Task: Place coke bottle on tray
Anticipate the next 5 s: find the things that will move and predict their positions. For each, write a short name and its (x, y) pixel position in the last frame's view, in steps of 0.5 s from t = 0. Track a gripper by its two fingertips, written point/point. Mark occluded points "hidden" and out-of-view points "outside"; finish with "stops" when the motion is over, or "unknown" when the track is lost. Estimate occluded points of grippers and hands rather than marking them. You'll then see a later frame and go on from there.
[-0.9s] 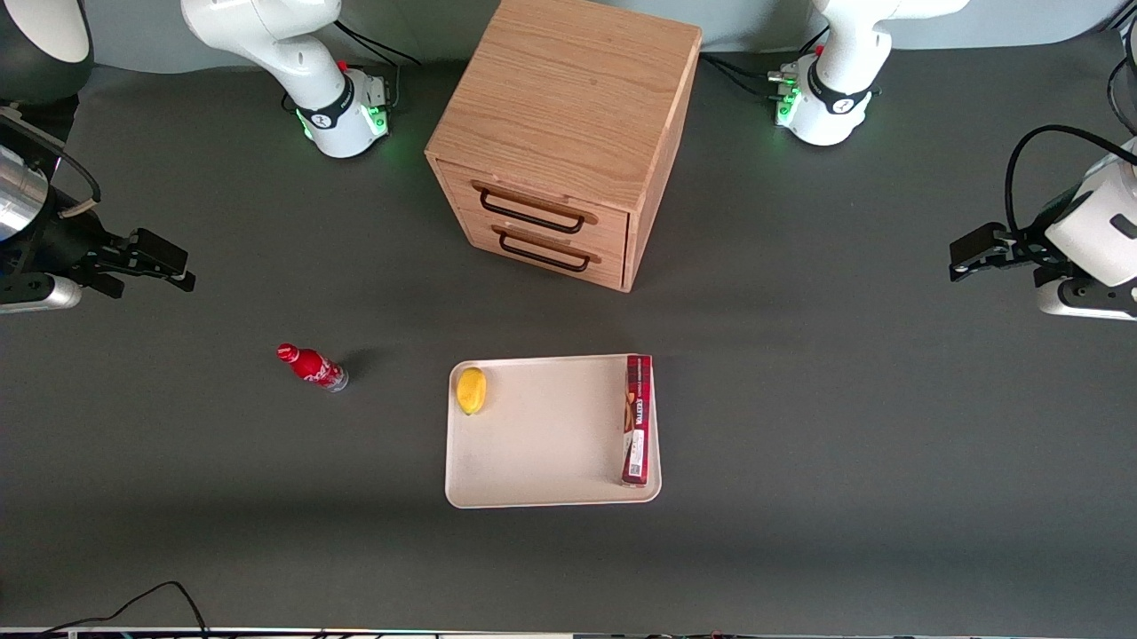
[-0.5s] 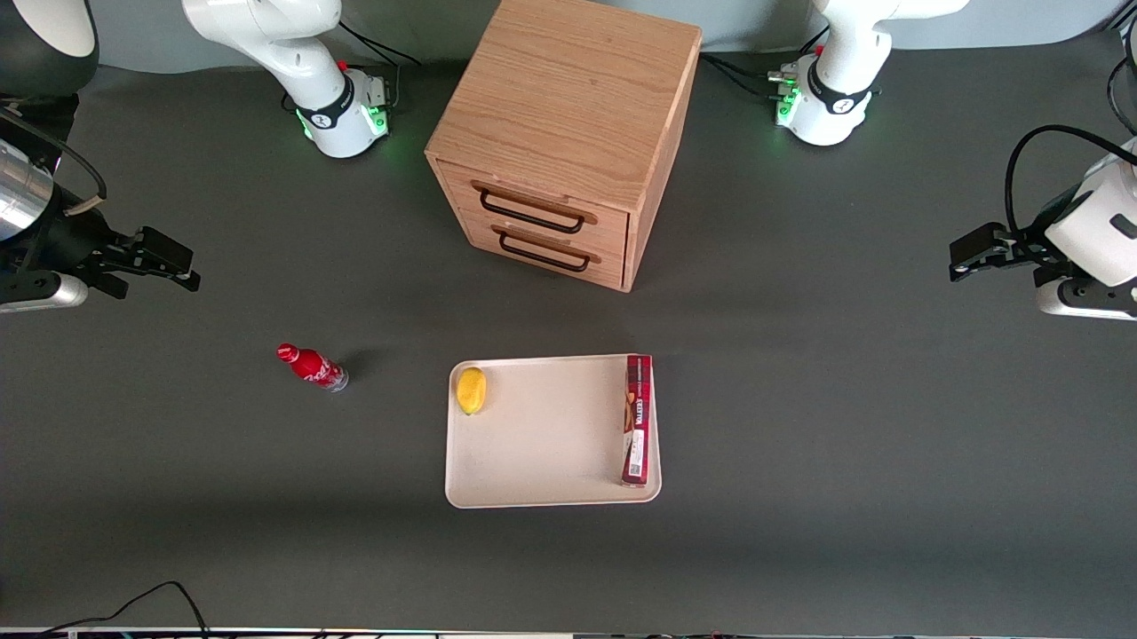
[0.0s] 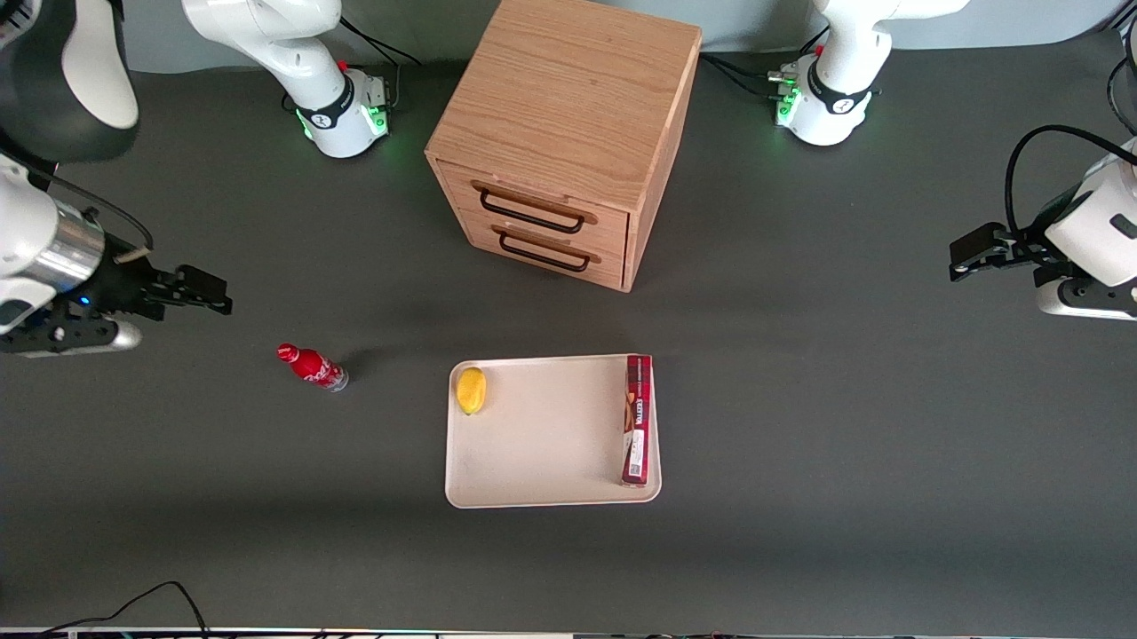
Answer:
red coke bottle: (313, 367) (313, 367) (313, 367) (313, 367) (309, 370) (286, 358) (255, 339) (230, 324) (338, 385) (437, 441) (454, 453)
gripper: (166, 314)/(228, 308) (242, 351)/(296, 346) (264, 352)/(315, 345) (280, 356)/(312, 351) (285, 357)/(302, 354) (235, 344)/(255, 341) (151, 272)/(174, 270) (186, 307)/(208, 306) (354, 383)/(375, 386) (416, 426)/(435, 429) (436, 444)/(454, 447)

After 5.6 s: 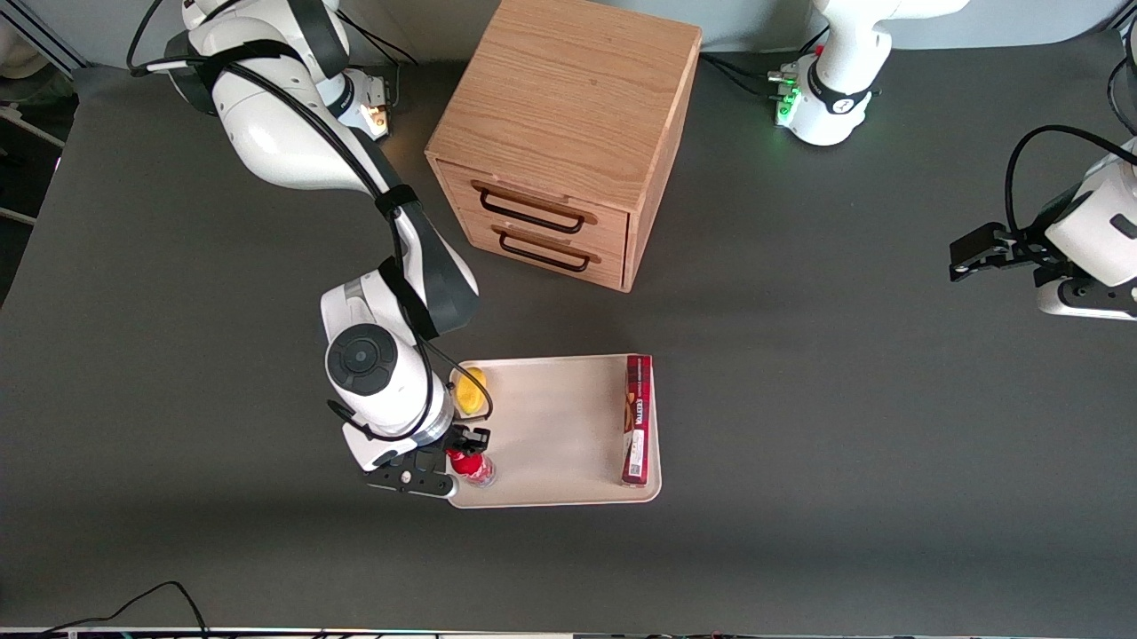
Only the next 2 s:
gripper: (452, 449)/(470, 451) (429, 448)/(481, 457) (396, 434)/(452, 444) (285, 358)/(348, 359) (155, 286)/(220, 283)

